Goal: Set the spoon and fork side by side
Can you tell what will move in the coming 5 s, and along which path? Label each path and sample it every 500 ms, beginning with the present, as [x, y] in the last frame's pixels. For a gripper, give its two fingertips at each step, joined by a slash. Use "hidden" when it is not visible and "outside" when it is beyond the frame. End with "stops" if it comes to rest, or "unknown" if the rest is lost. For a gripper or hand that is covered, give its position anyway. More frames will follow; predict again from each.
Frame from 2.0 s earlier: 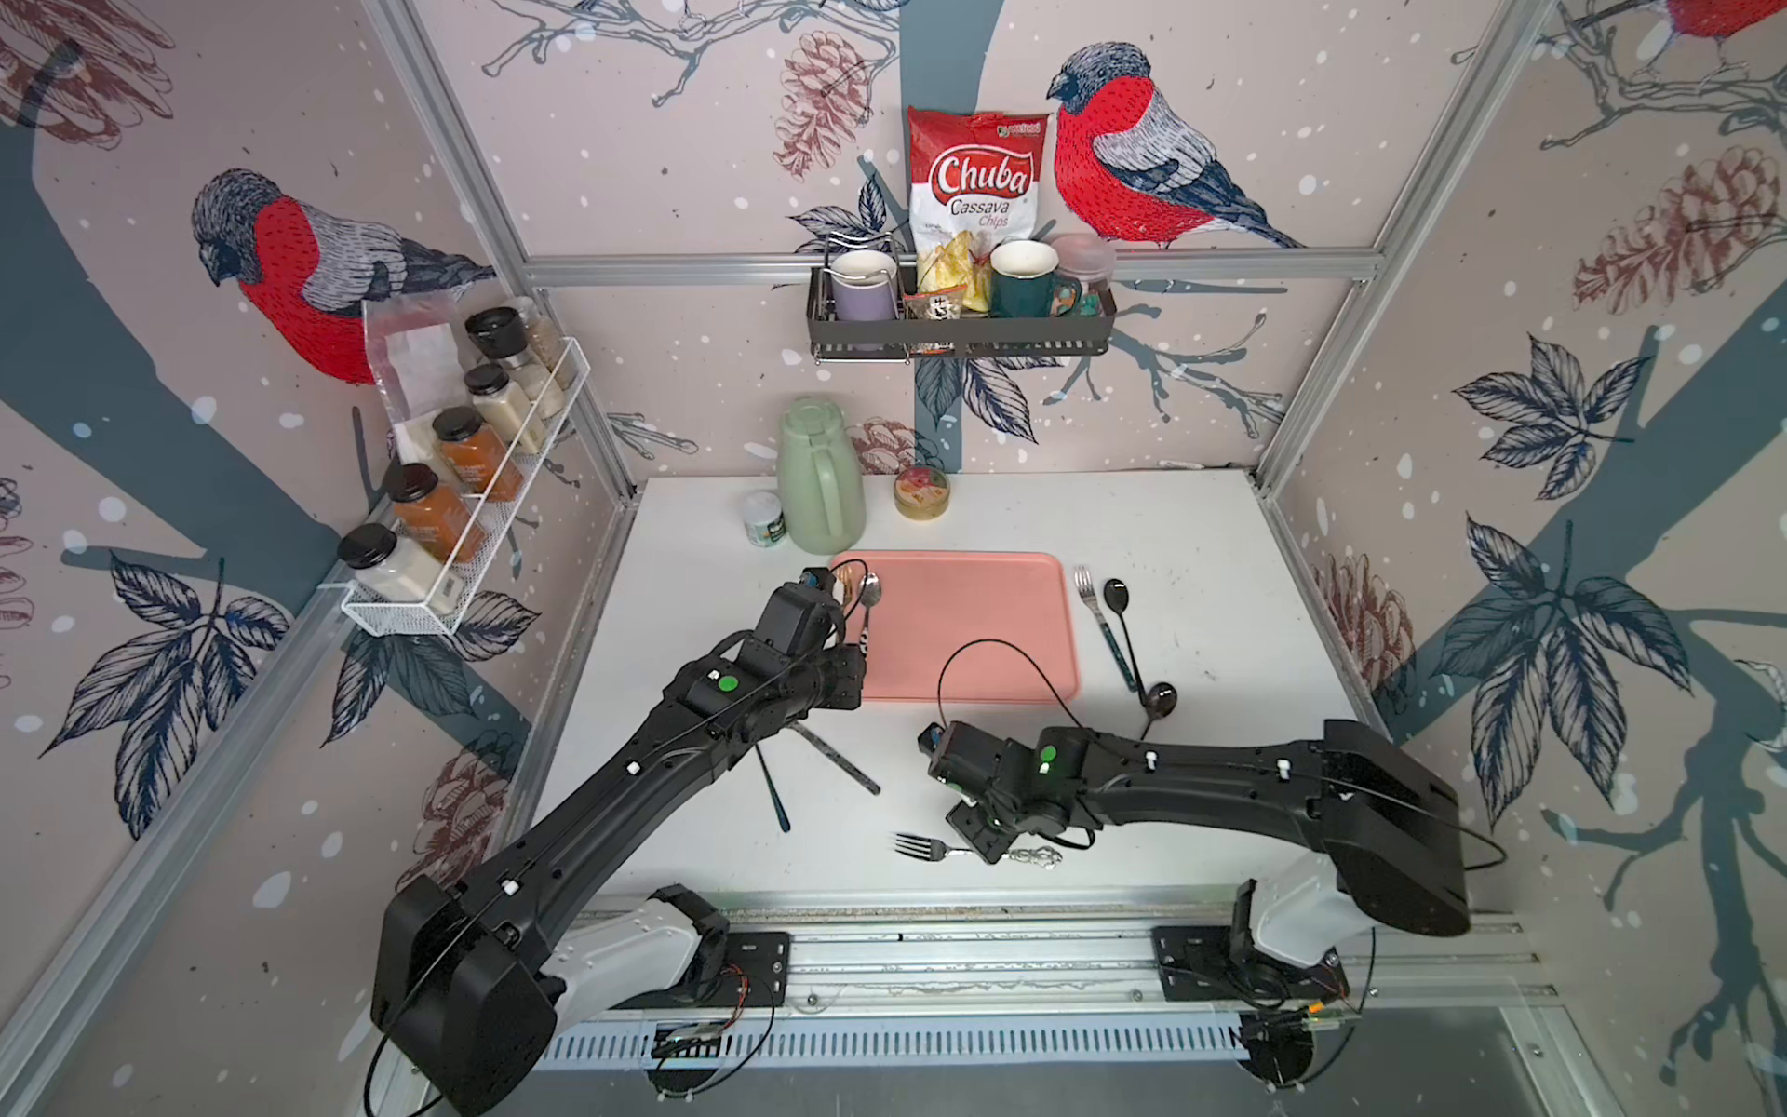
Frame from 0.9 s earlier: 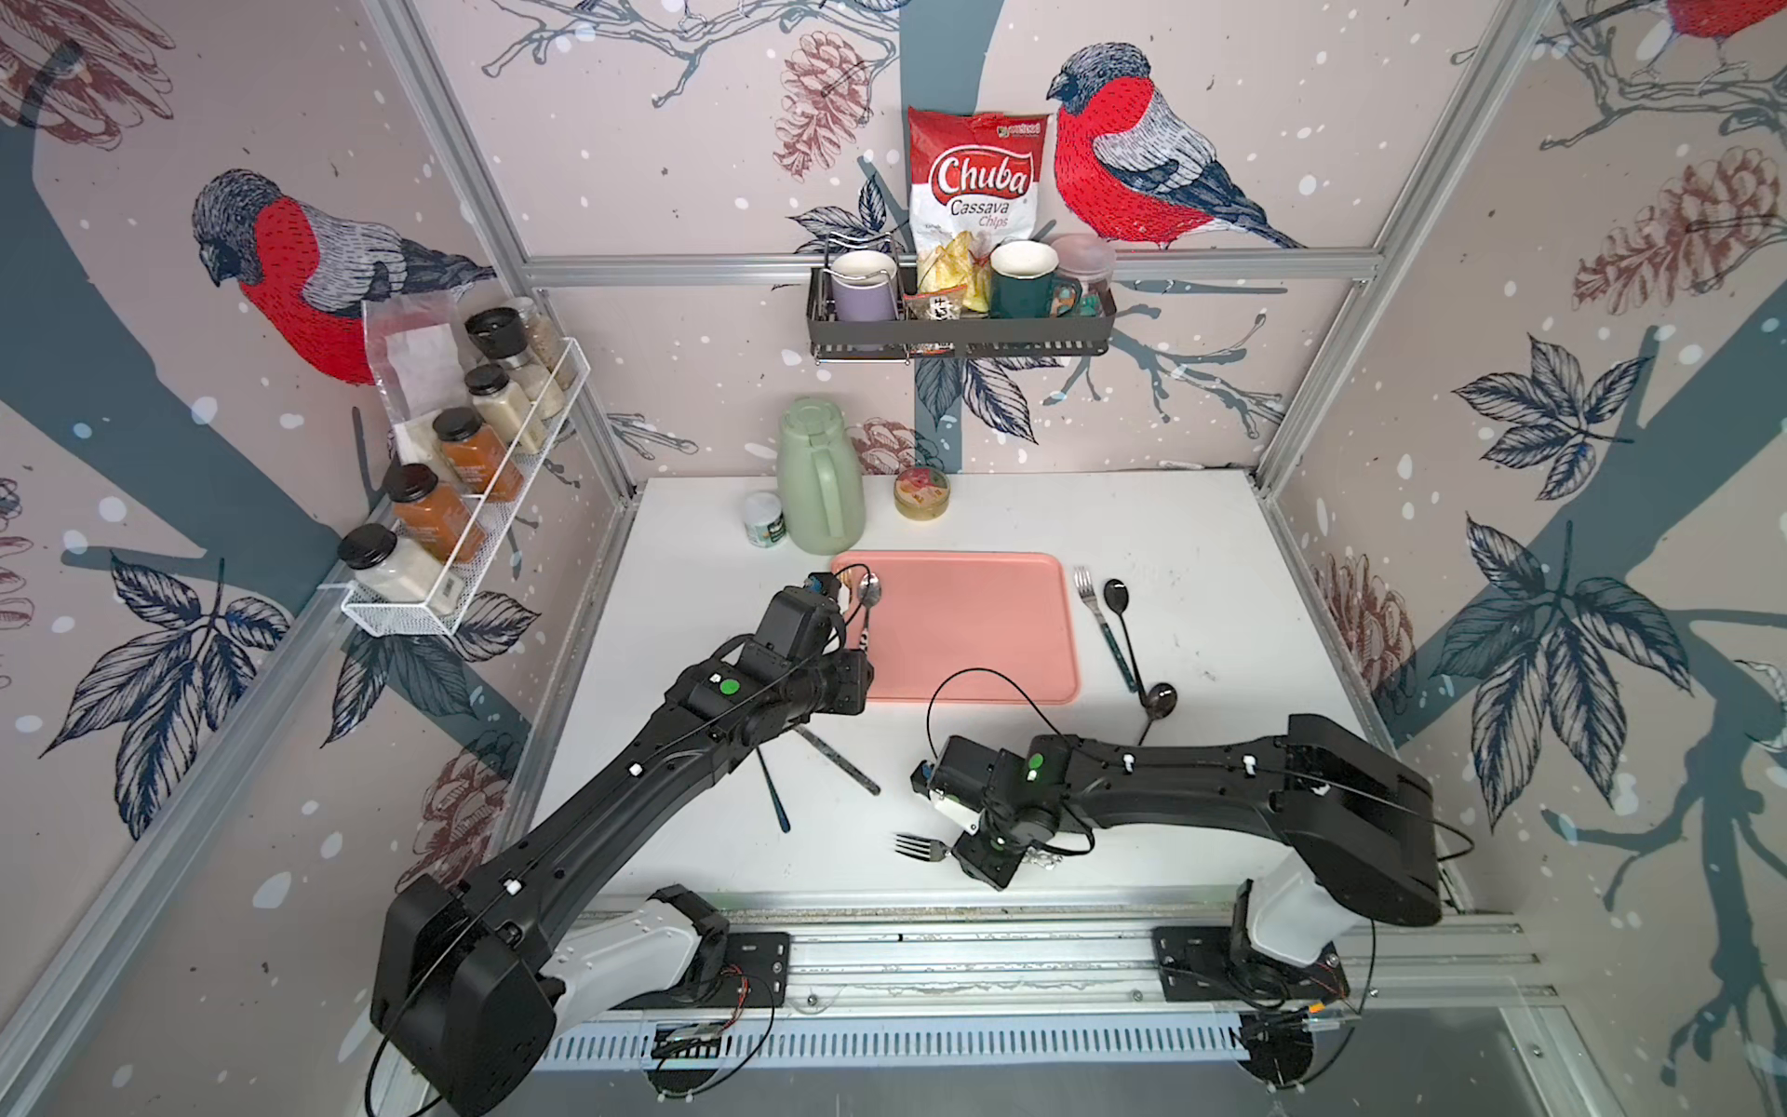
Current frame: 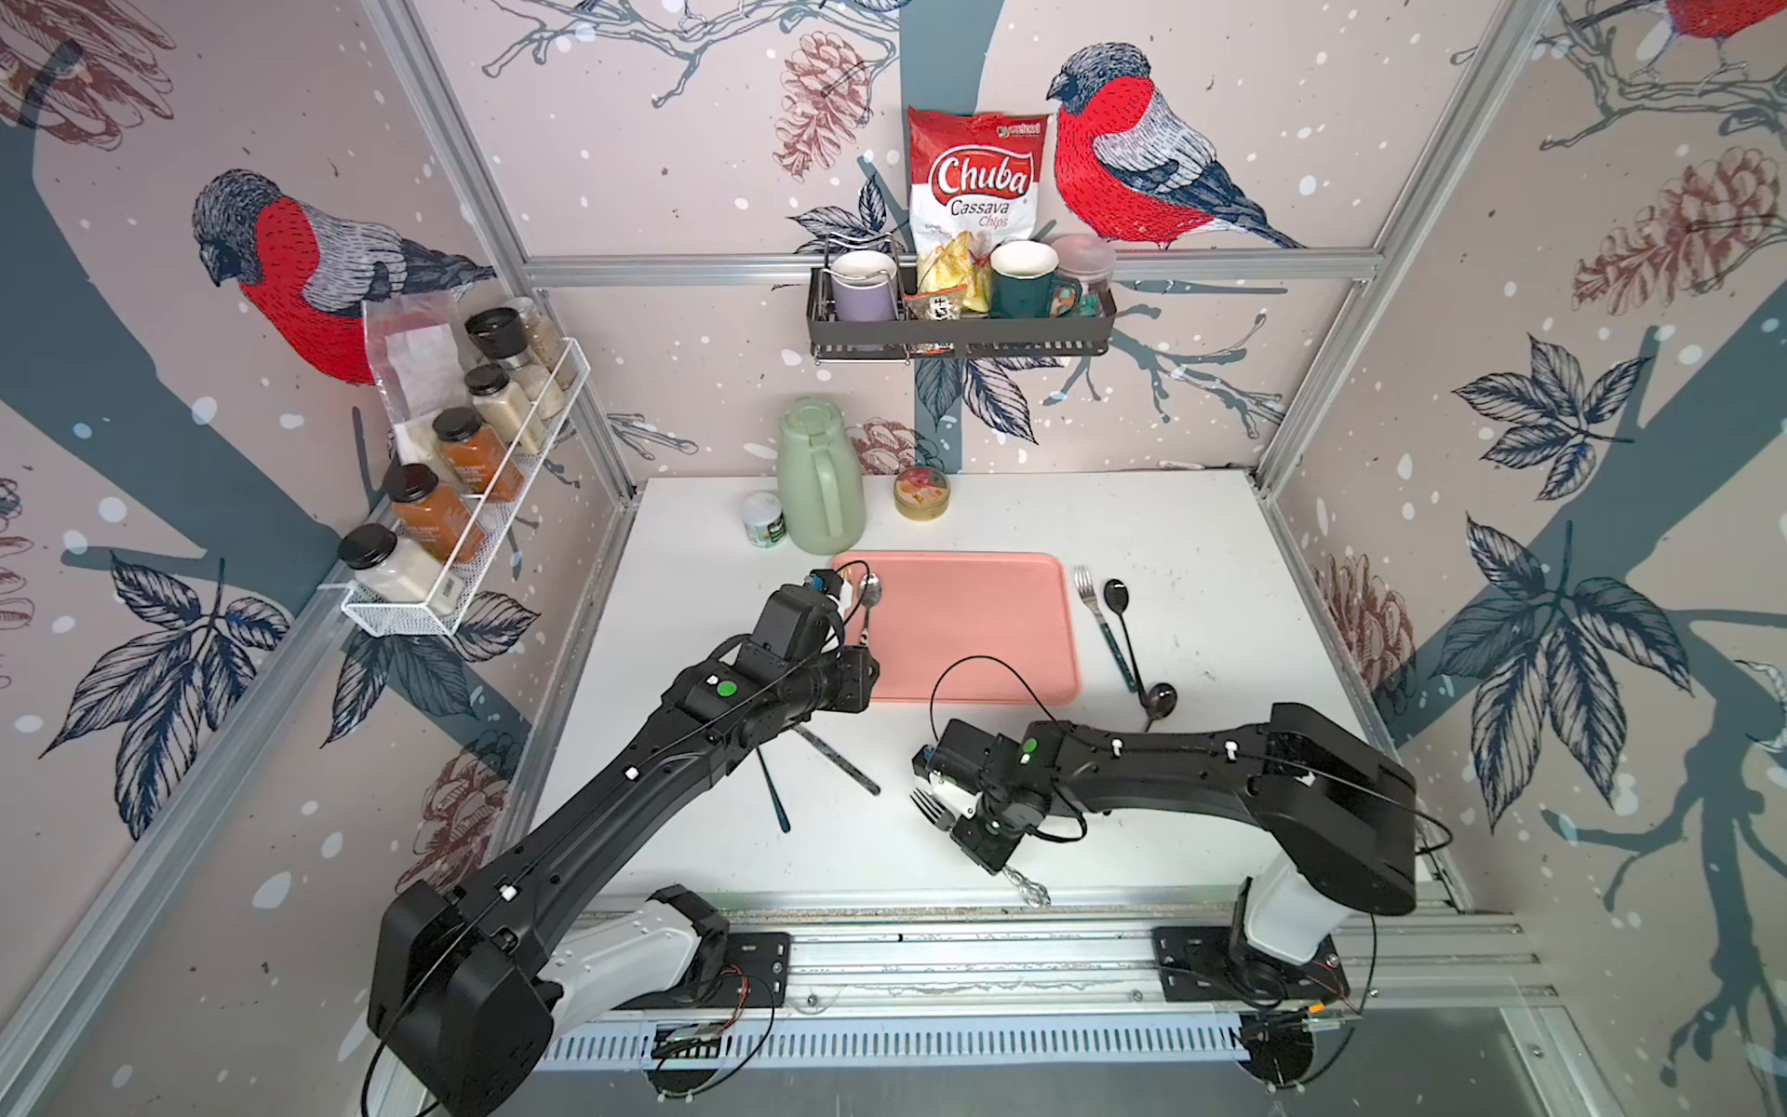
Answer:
ornate silver fork: [980, 846] [972, 785] [948, 672] [918, 641] [891, 631] stops
left gripper: [866, 656]/[860, 695] [854, 667]/[849, 707] [831, 681]/[825, 720] [832, 681]/[826, 720] [835, 684]/[829, 723] [835, 686]/[829, 725] [838, 688]/[832, 728] [848, 688]/[842, 726] [820, 712]/[832, 734] [771, 751]/[799, 753] [760, 762]/[779, 759]
right gripper: [983, 841]/[974, 852] [980, 779]/[969, 790] [954, 666]/[940, 667] [926, 638]/[912, 638] [899, 628]/[885, 628] [905, 626]/[885, 626] [924, 612]/[900, 611] [958, 612]/[932, 605] [994, 654]/[975, 635] [1012, 684]/[997, 659] [1012, 687]/[995, 662]

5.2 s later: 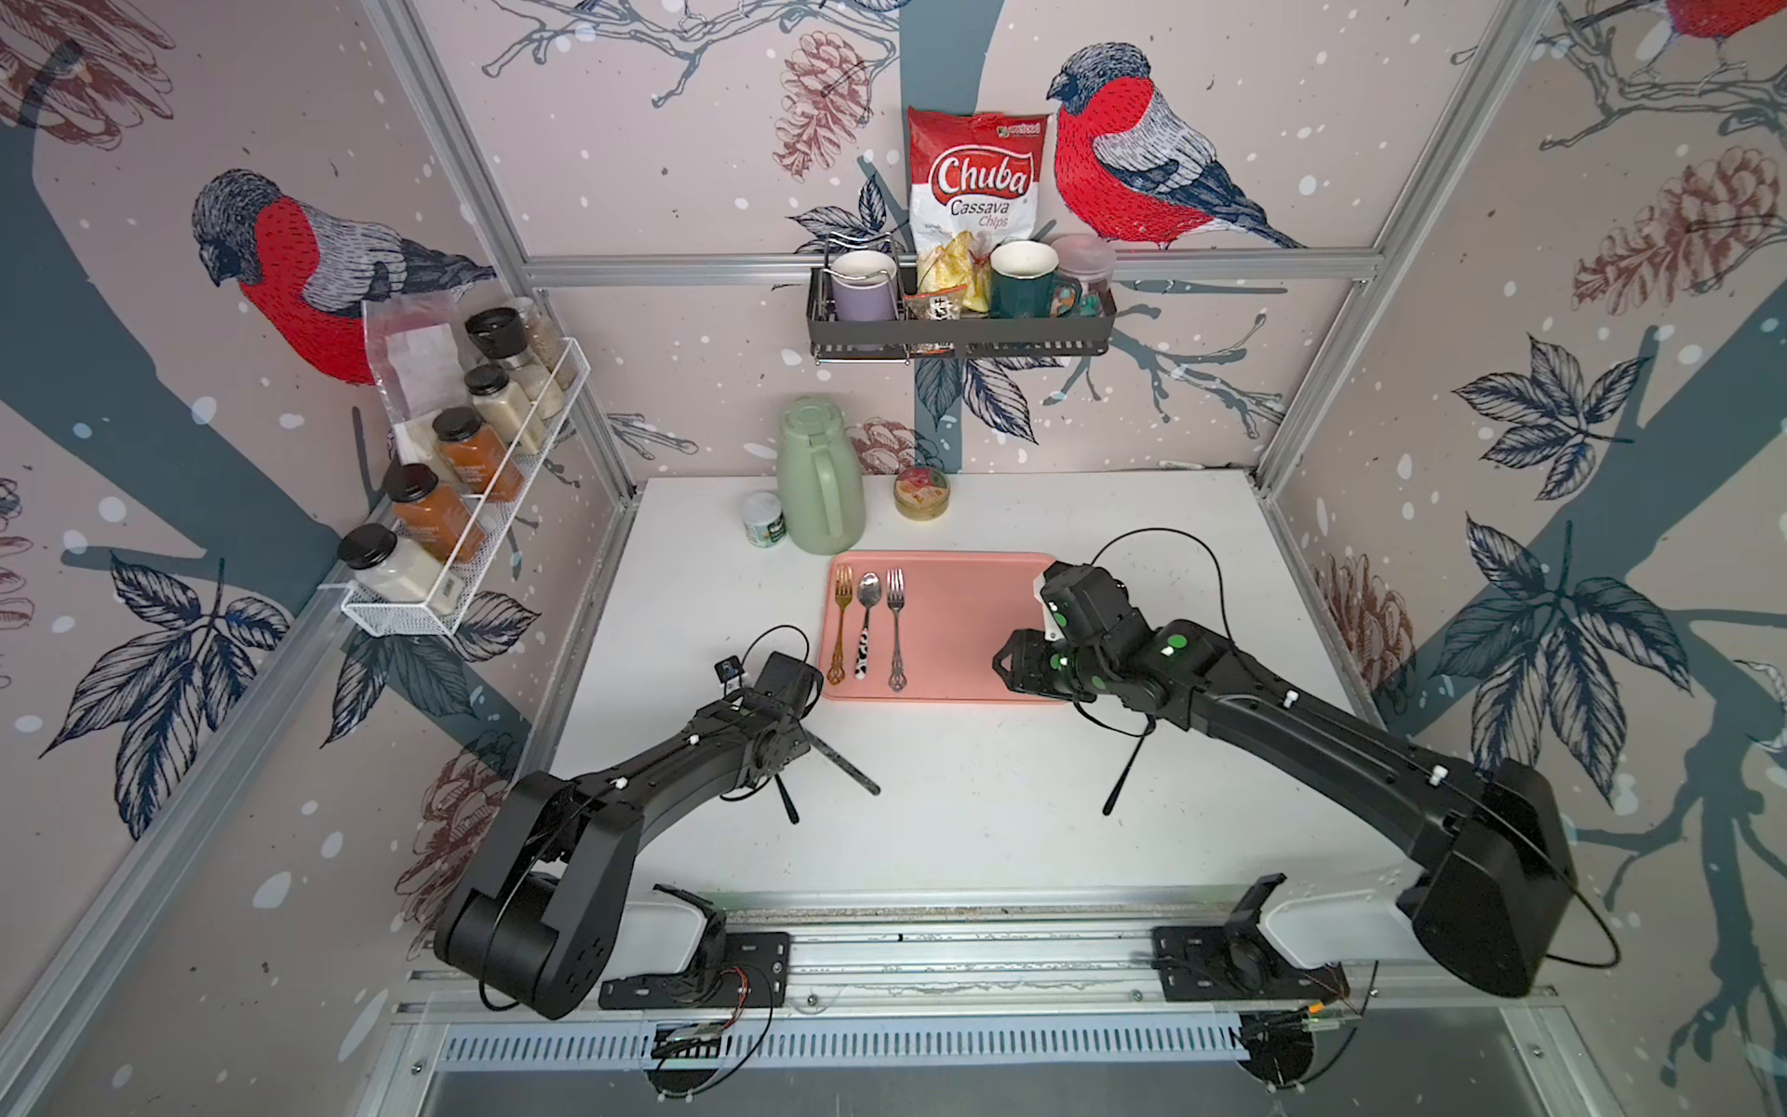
spoon with dark blue handle: [771, 760] [763, 734] [827, 673] [916, 614] [933, 620] [924, 631] stops
left gripper: [765, 760]/[776, 757] [758, 732]/[769, 730] [823, 672]/[834, 670] [913, 612]/[924, 612] [930, 617]/[941, 617] [918, 629]/[930, 629] [915, 629]/[934, 629] [910, 620]/[936, 621] [884, 626]/[912, 630] [829, 715]/[856, 707] [817, 758]/[841, 742]
right gripper: [1011, 687]/[994, 662] [1018, 687]/[1001, 662] [1052, 690]/[1035, 665] [1089, 695]/[1072, 670] [1105, 699]/[1088, 674] [1114, 701]/[1097, 676] [1114, 701]/[1097, 676] [1113, 701]/[1096, 676] [1097, 703]/[1081, 677] [1040, 712]/[1023, 684] [1012, 716]/[995, 687]

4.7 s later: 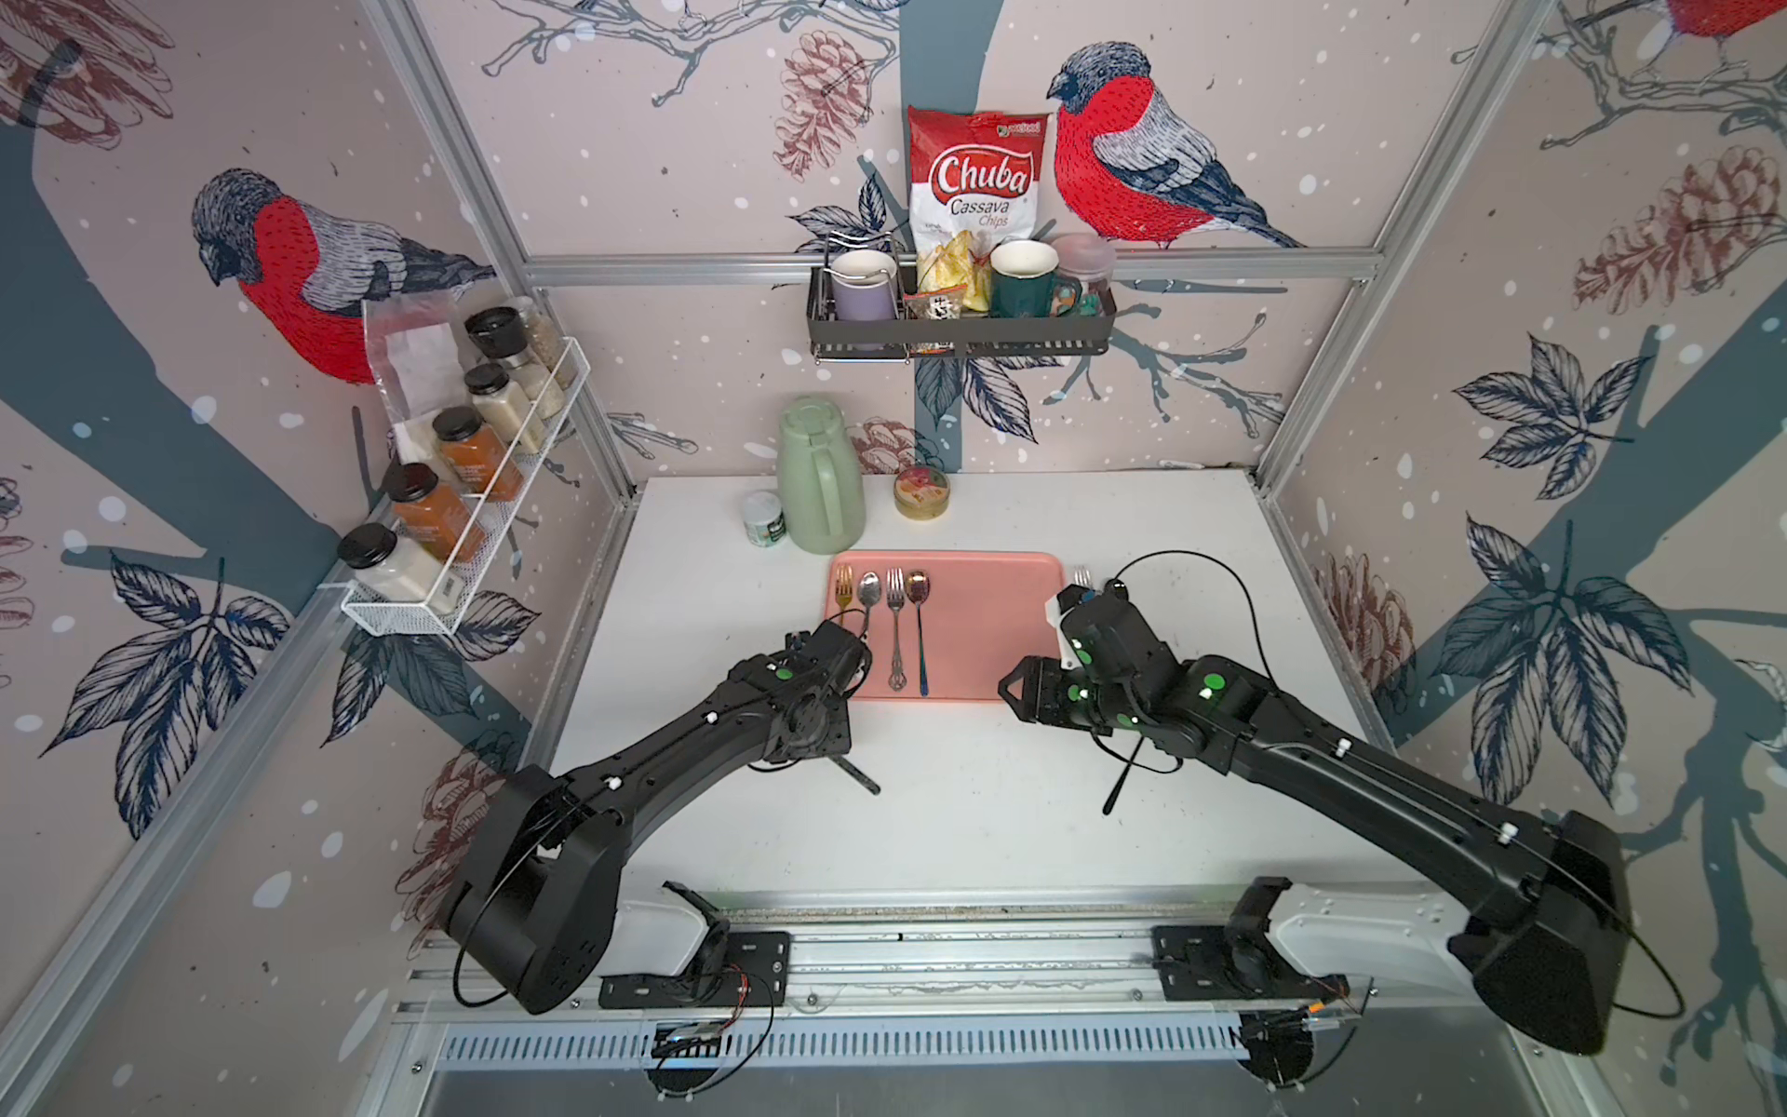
fork with dark grey handle: [826, 748] [826, 748] [825, 750] [824, 751] [824, 751] [824, 751] [815, 756] [796, 767] [789, 769] [795, 748] [850, 693]
left gripper: [813, 754]/[838, 737] [820, 761]/[843, 745] [821, 764]/[842, 749] [818, 767]/[839, 752] [815, 766]/[837, 750] [820, 760]/[836, 748] [809, 763]/[823, 756] [790, 769]/[804, 767] [784, 769]/[797, 769] [789, 748]/[803, 748] [844, 692]/[858, 692]

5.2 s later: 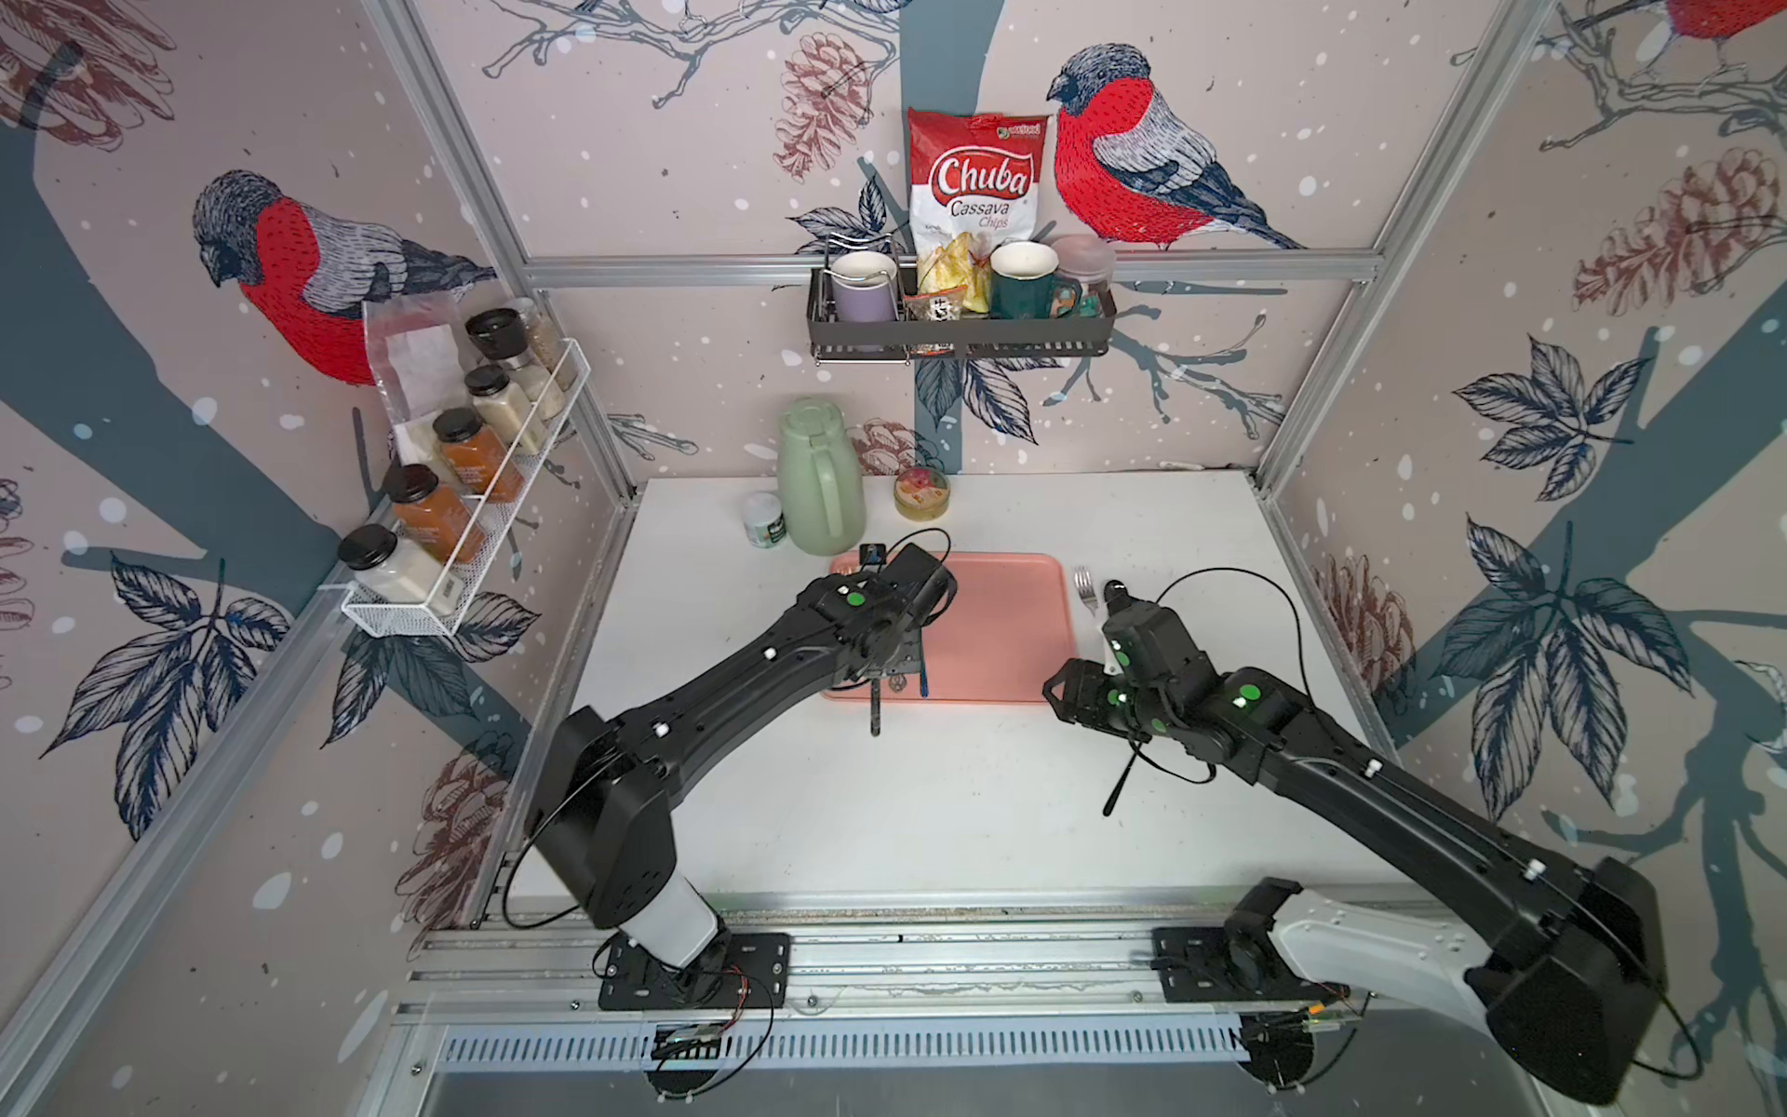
fork with dark grey handle: [877, 670] [949, 623] stops
glossy black spoon: [1136, 748] [1136, 748] [1136, 748] [1136, 748] [1136, 748] [1136, 748] [1136, 748] [1136, 748] [1136, 748] [1132, 740] [1110, 688]
left gripper: [871, 667]/[885, 667] [944, 620]/[958, 620] [946, 623]/[960, 623] [939, 625]/[953, 625] [936, 626]/[957, 626] [946, 602]/[971, 602] [905, 633]/[930, 635] [863, 650]/[865, 680] stops
right gripper: [1061, 718]/[1044, 690] [1114, 723]/[1100, 695] [1132, 728]/[1119, 701] [1131, 731]/[1117, 704] [1131, 732]/[1117, 704] [1154, 737]/[1138, 712] [1161, 753]/[1137, 737] [1153, 759]/[1128, 745] [1150, 749]/[1125, 739] [1142, 733]/[1125, 727] [1119, 669]/[1105, 668]

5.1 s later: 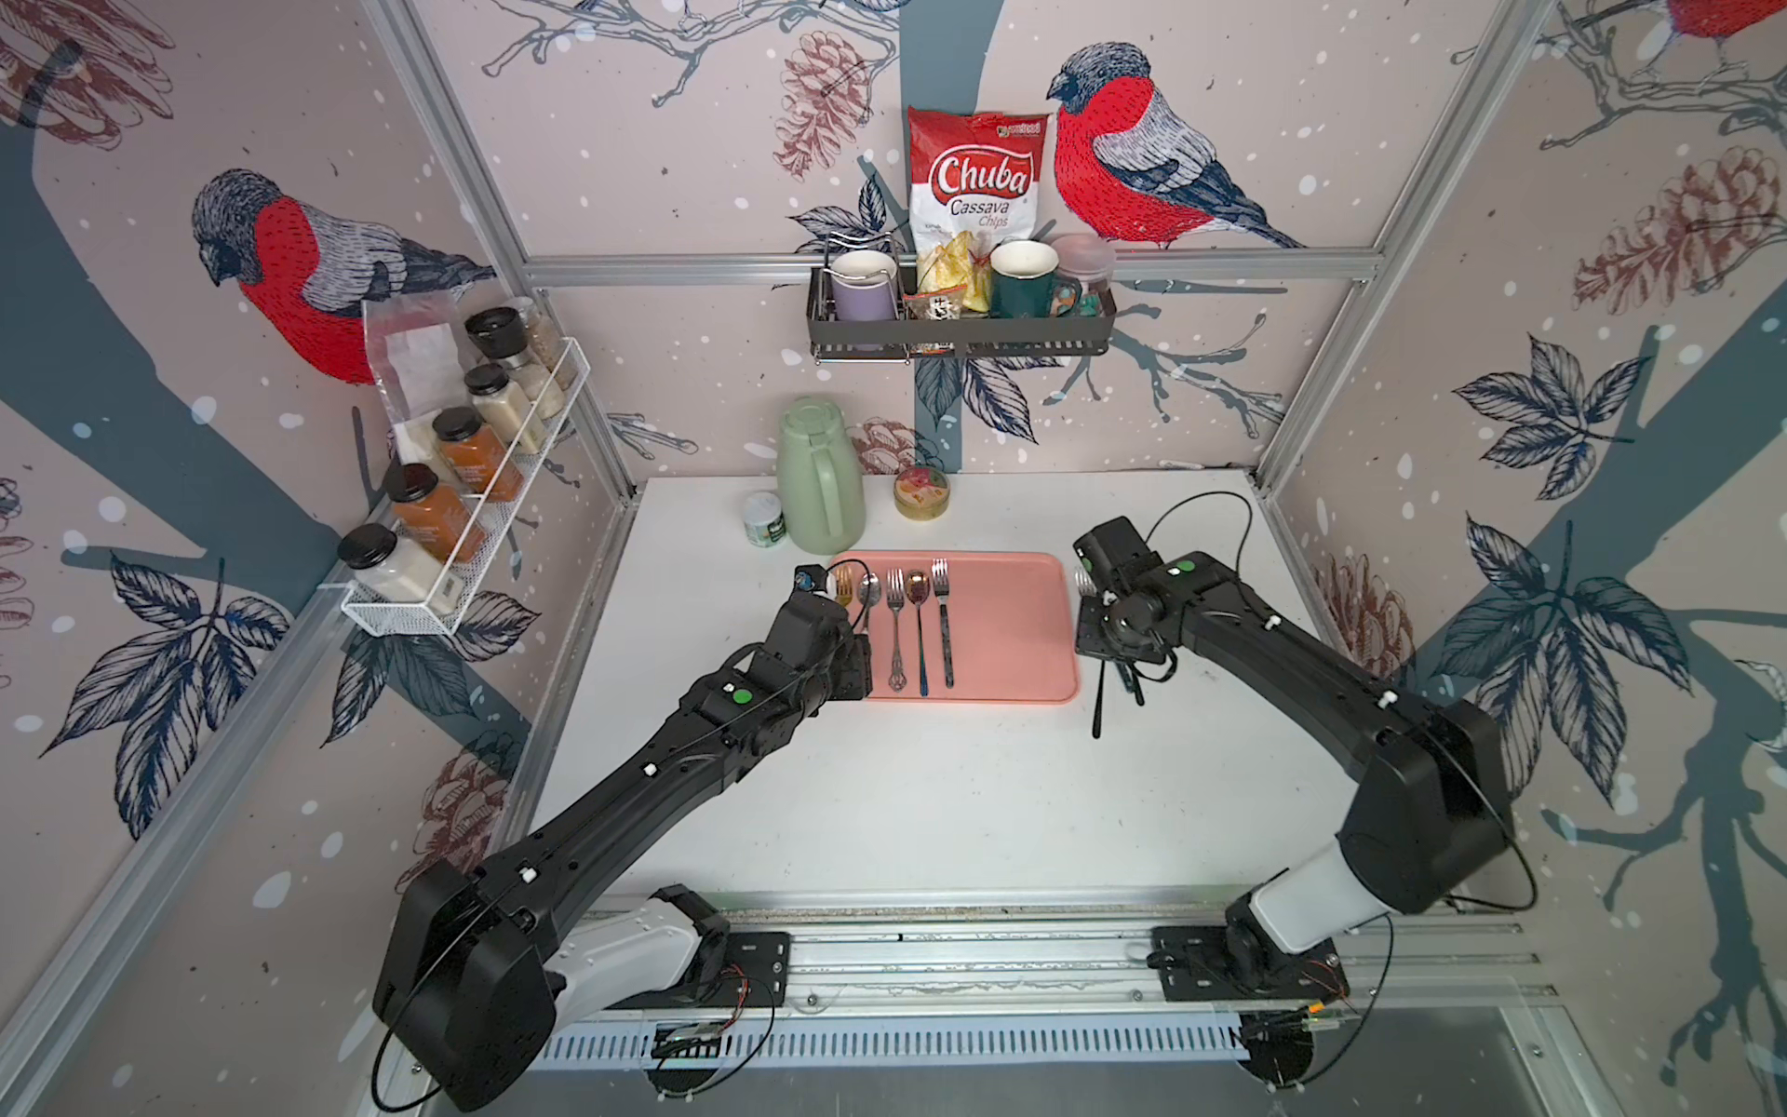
glossy black spoon: [1103, 670] [1011, 623] [981, 623] [966, 623] stops
fork with green handle: [1106, 628] [1106, 628] hidden hidden [1106, 628] [1106, 628] [1106, 628] [1105, 628] [1059, 607] [1010, 597] [990, 610]
left gripper: [860, 648]/[854, 687] [860, 648]/[854, 687] [865, 650]/[859, 689] [866, 650]/[860, 689] [871, 648]/[865, 687] [896, 648]/[891, 687] [921, 647]/[915, 686] stops
right gripper: [1111, 648]/[1097, 648] [1016, 606]/[1002, 606] [989, 611]/[975, 611] [975, 605]/[959, 605] [994, 594]/[969, 594] [1073, 617]/[1048, 617] [1120, 639]/[1096, 639] [1117, 638]/[1101, 639] [1068, 616]/[1054, 616] [1018, 605]/[1004, 605] [1000, 618]/[984, 618]

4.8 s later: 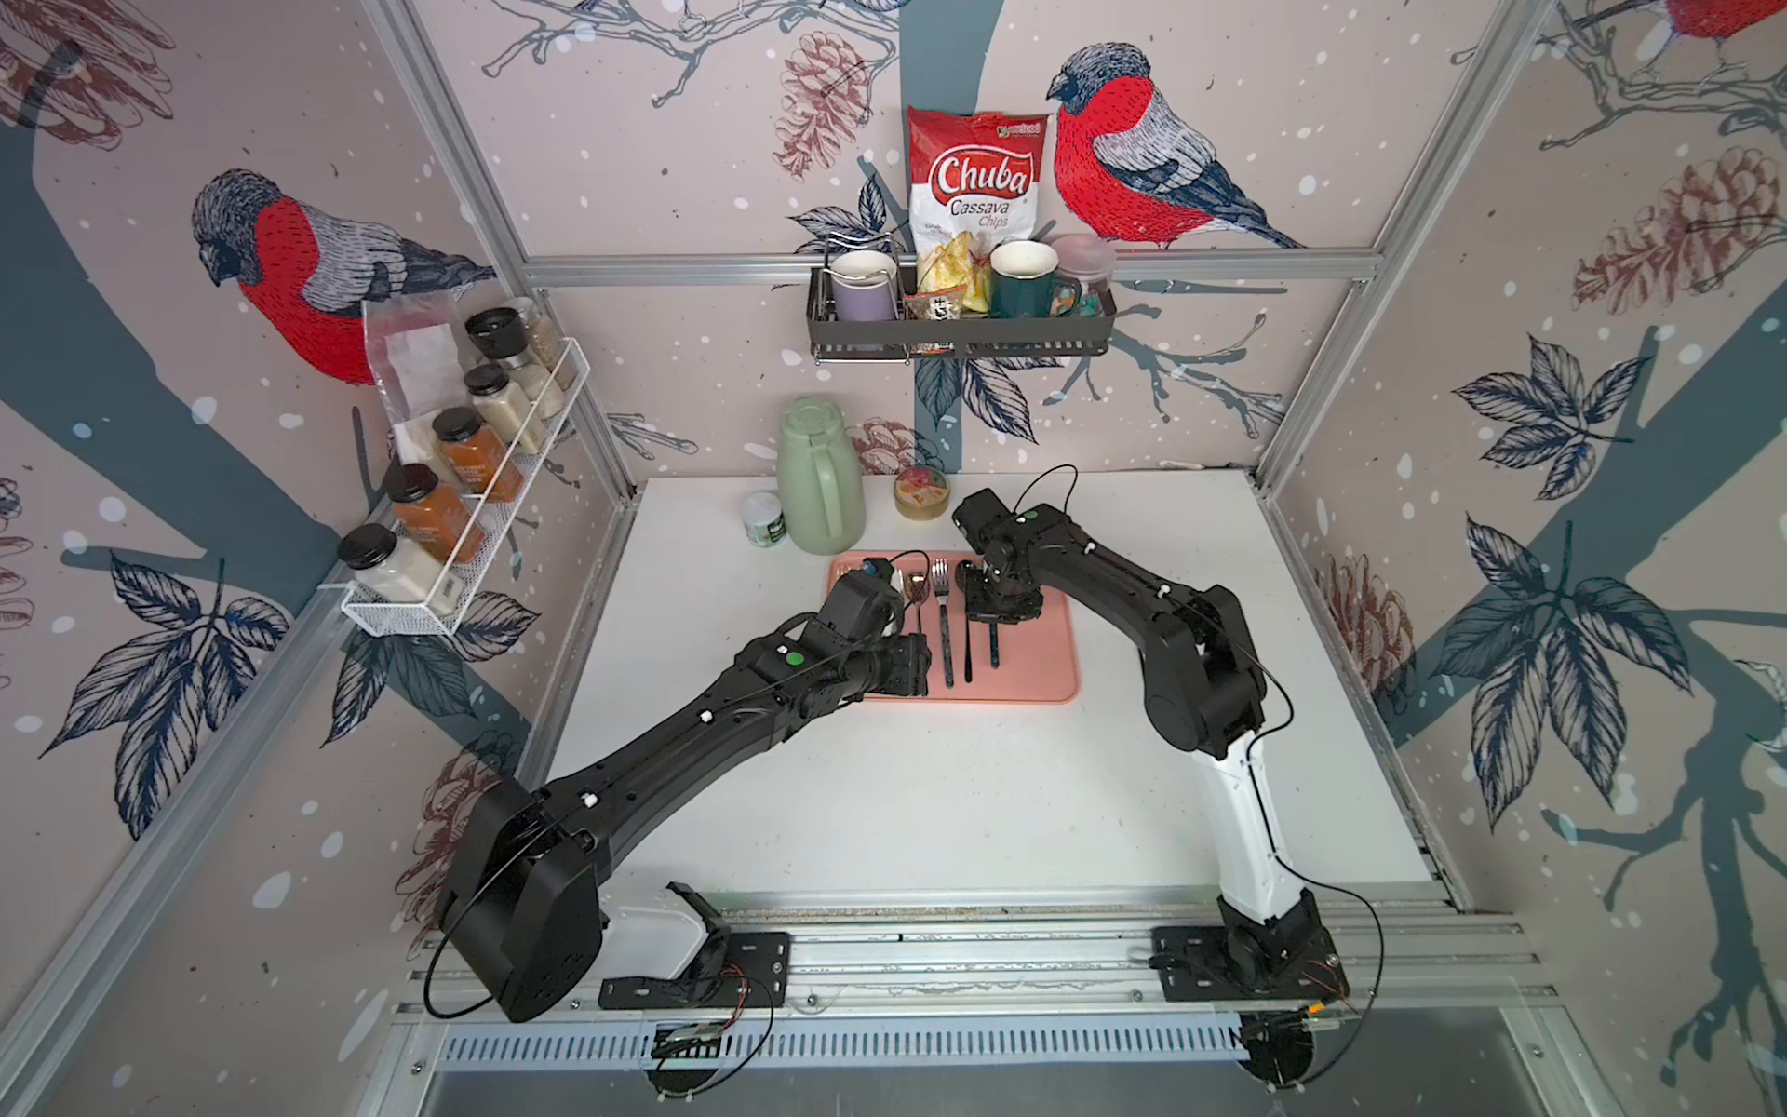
slim black spoon: hidden hidden [1136, 639] [1136, 639] [1136, 639] [1135, 638] [1127, 632] [1062, 610] [1022, 615] stops
right gripper: [1000, 614]/[986, 614] [1000, 623]/[980, 623] [1019, 609]/[995, 609] [1097, 607]/[1072, 607] [1149, 634]/[1126, 634] [1144, 633]/[1130, 633] [1135, 627]/[1121, 627] [1068, 602]/[1054, 602] [1030, 607]/[1016, 607] [1025, 617]/[1009, 617] [1025, 617]/[1002, 617]

